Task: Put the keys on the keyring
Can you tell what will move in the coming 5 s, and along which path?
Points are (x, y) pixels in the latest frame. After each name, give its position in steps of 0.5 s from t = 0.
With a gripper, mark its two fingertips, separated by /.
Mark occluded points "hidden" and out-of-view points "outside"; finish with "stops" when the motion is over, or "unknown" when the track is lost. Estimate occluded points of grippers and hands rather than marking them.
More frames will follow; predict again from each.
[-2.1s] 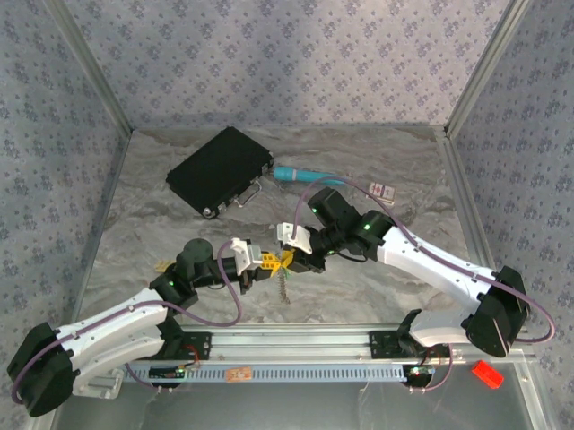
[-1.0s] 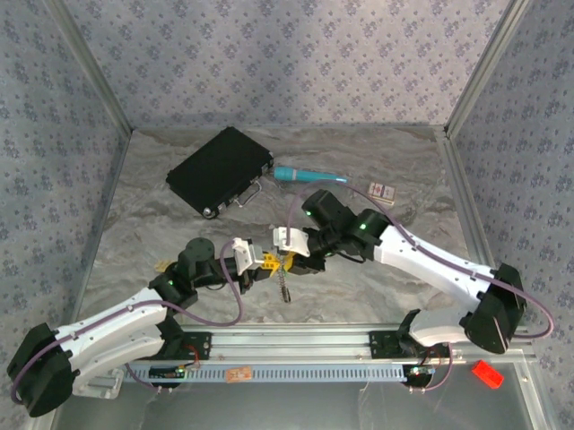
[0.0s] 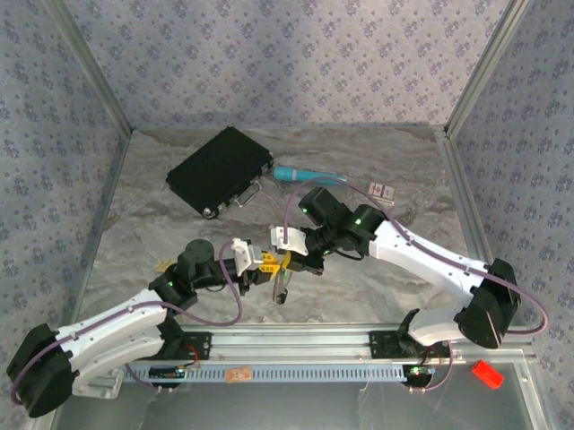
large metal keyring holder: (278, 277) (279, 276) (282, 275) (282, 275) (282, 275) (282, 275) (281, 275) (280, 274) (281, 274) (277, 269) (259, 246)
key with green tag: (283, 271) (284, 268) (284, 267) (285, 268) (287, 269) (288, 268) (287, 264) (287, 260) (289, 256) (283, 251) (268, 238)
key with black tag: (283, 297) (284, 295) (288, 295) (287, 295) (289, 294) (291, 294) (290, 293) (289, 293) (289, 293) (287, 290) (262, 264)
robot's left gripper: (278, 262)/(280, 266) (279, 265)/(279, 265) (280, 263)/(280, 263) (280, 263)/(280, 263) (281, 263)/(281, 263) (281, 261)/(281, 261) (280, 260)/(280, 260) (279, 258)/(279, 258) (278, 258)/(279, 261) (236, 224)/(263, 244) (169, 221)/(203, 214)
robot's right gripper: (285, 266)/(285, 265) (287, 266)/(286, 258) (285, 265)/(286, 259) (287, 263)/(287, 261) (289, 268)/(290, 258) (289, 273)/(290, 262) (285, 268)/(286, 257) (286, 262)/(286, 261) (289, 256)/(289, 256) (287, 250)/(287, 250) (257, 228)/(257, 228)

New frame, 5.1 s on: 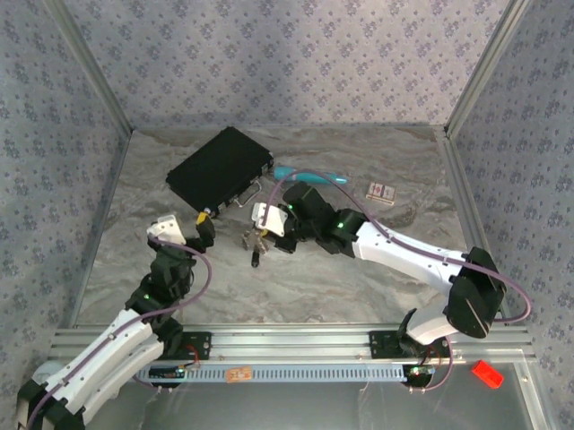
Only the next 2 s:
large metal keyring holder: (255, 240) (284, 255) (295, 262) stops
key with green tag: (265, 236) (303, 263) (324, 279) (328, 280) (330, 280)
key with black tag: (256, 258) (301, 269) (313, 270) (317, 270) (318, 270)
robot's left gripper: (169, 224)/(202, 216) (171, 229)/(204, 221) (178, 227)/(211, 221) (179, 214)/(213, 214) (158, 210)/(191, 207)
robot's right gripper: (263, 231)/(263, 230) (314, 257)/(314, 256) (342, 283)/(339, 272) (343, 223)/(353, 213) (389, 213)/(402, 212)

